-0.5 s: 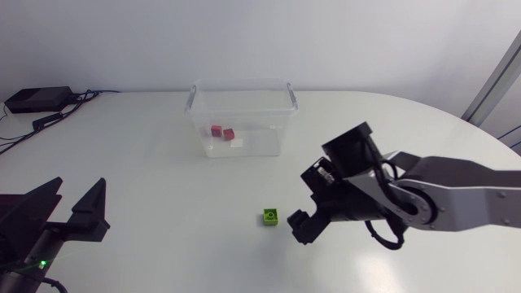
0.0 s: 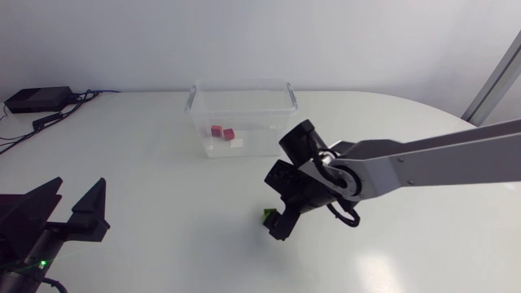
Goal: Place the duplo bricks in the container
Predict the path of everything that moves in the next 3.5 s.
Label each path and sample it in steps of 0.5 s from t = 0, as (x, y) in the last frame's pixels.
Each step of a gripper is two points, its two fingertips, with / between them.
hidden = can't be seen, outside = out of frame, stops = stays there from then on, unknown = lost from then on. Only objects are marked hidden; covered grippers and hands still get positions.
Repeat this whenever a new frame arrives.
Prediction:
green duplo brick: (270, 216) (269, 217) (268, 218) (277, 168) (299, 83) (242, 130) (235, 130) (235, 130)
robot's right gripper: (267, 229)/(284, 201) (264, 238)/(277, 209) (264, 236)/(270, 222) (275, 180)/(282, 171) (291, 96)/(301, 90) (280, 79)/(311, 66) (324, 91)/(363, 77) (366, 146)/(409, 132)

